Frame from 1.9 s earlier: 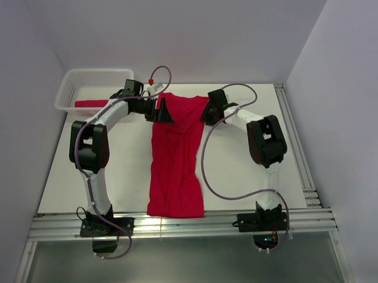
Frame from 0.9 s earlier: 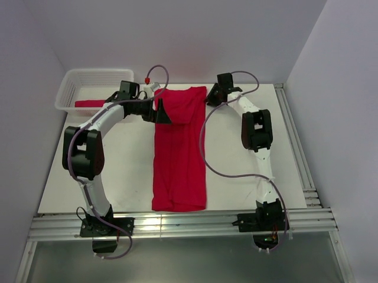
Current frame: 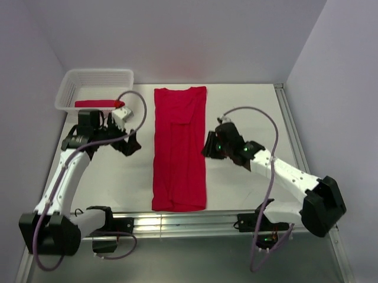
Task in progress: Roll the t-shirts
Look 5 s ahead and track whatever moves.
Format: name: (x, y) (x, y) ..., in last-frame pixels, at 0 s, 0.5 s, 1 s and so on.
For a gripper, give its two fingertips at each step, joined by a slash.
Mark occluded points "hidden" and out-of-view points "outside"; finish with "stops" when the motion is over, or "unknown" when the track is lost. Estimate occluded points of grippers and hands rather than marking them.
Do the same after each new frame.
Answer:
robot's left gripper: (127, 134)/(141, 146) (131, 160)/(140, 179) (147, 166)/(151, 187) (152, 170)/(155, 190) (151, 177)/(150, 198) (151, 181)/(147, 202) (154, 189)/(148, 207) (157, 190)/(151, 205) (159, 202)/(151, 215) (160, 203)/(154, 212) (161, 204)/(158, 209)
robot's right gripper: (202, 152)/(208, 153) (207, 192)/(213, 193) (202, 200)/(209, 201) (198, 204)/(205, 205) (200, 206)/(200, 206) (198, 198)/(198, 198) (197, 189)/(197, 189) stops

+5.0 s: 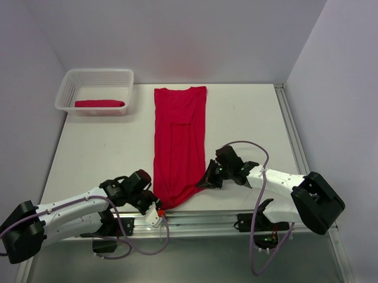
robot's left gripper: (161, 204)/(158, 209) (160, 207)/(160, 207) (162, 207)/(162, 207) (162, 195)/(162, 195) (163, 185)/(163, 185) (161, 181)/(161, 181) (160, 177)/(160, 177) (160, 175)/(160, 175) (162, 165)/(158, 173) (161, 142)/(158, 152) (151, 133)/(153, 152)
robot's right gripper: (197, 186)/(197, 186) (197, 185)/(197, 185) (197, 181)/(197, 181) (200, 178)/(200, 178) (201, 173)/(201, 173) (200, 168)/(200, 168) (199, 168)/(199, 168) (198, 167)/(198, 167) (195, 162)/(199, 165) (195, 151)/(201, 155) (188, 174)/(188, 174)

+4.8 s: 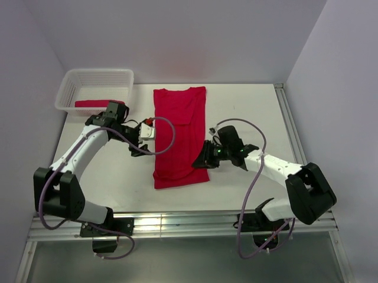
robot's left gripper: (154, 138)/(153, 153) (146, 136)/(152, 155) (145, 135)/(154, 153) (146, 136)/(154, 153) (151, 144)/(158, 161) (165, 161)/(168, 177) (162, 160)/(167, 175) (156, 153)/(163, 167) (151, 148)/(159, 162) (139, 131)/(151, 149) (130, 135)/(146, 150)
robot's right gripper: (192, 166)/(194, 166) (181, 183)/(181, 183) (175, 181)/(175, 181) (173, 162)/(173, 162) (184, 164)/(184, 164) (184, 175)/(184, 175) (183, 167)/(183, 167) (187, 164)/(187, 164) (189, 163)/(189, 163) (196, 151)/(198, 152) (205, 167)/(215, 169)

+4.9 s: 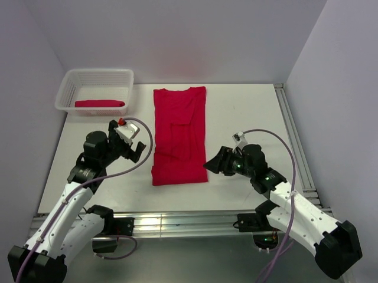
robot's left gripper: (128, 131)/(145, 145) (147, 158)/(155, 177) (158, 170)/(160, 188) (162, 171)/(163, 186) (166, 177)/(166, 188) (167, 174)/(167, 187) (163, 172)/(162, 186) (160, 172)/(159, 185) (160, 180)/(160, 180) (158, 187)/(158, 187) (157, 185)/(157, 185)
robot's right gripper: (204, 165)/(213, 167) (205, 178)/(217, 182) (198, 176)/(209, 181) (197, 174)/(204, 178) (200, 175)/(205, 179) (201, 177)/(206, 179) (201, 176)/(205, 178) (201, 176)/(205, 178) (202, 177)/(202, 177) (206, 181)/(206, 181) (203, 181)/(203, 181)

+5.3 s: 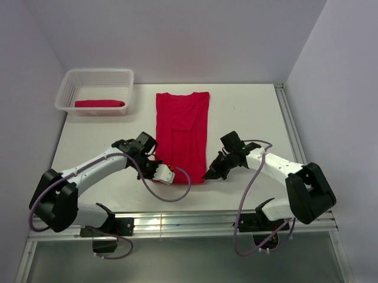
robot's left gripper: (156, 179)/(156, 179) (158, 171)/(158, 171) (158, 171)/(158, 171) (159, 167)/(159, 167) (159, 162)/(156, 169) (162, 151)/(159, 161) (157, 140)/(155, 155) (155, 150)/(156, 165) (160, 147)/(164, 160) (164, 147)/(168, 159) (158, 142)/(164, 156)
robot's right gripper: (203, 178)/(203, 178) (205, 174)/(205, 174) (203, 166)/(203, 166) (204, 166)/(204, 166) (206, 158)/(206, 159) (212, 153)/(213, 156) (201, 154)/(202, 155) (176, 162)/(176, 162) (172, 159)/(172, 159) (173, 150)/(173, 150) (185, 147)/(192, 146)

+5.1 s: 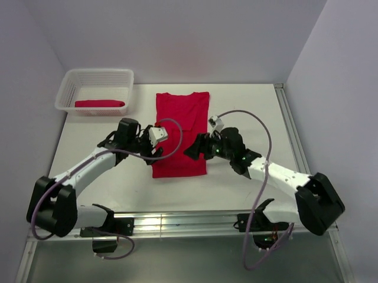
robot's left gripper: (157, 143)/(163, 157) (150, 156)/(153, 172) (153, 161)/(154, 178) (155, 158)/(157, 174) (158, 165)/(158, 181) (158, 174)/(158, 189) (154, 160)/(156, 175) (160, 158)/(161, 173) (158, 155)/(163, 167) (157, 154)/(162, 166) (158, 149)/(164, 162)
robot's right gripper: (185, 152)/(196, 149) (195, 170)/(210, 166) (186, 178)/(202, 164) (202, 176)/(216, 162) (202, 179)/(212, 163) (199, 166)/(214, 156) (196, 167)/(204, 166) (178, 167)/(178, 167) (177, 163)/(177, 163) (184, 160)/(184, 160) (190, 142)/(192, 143)

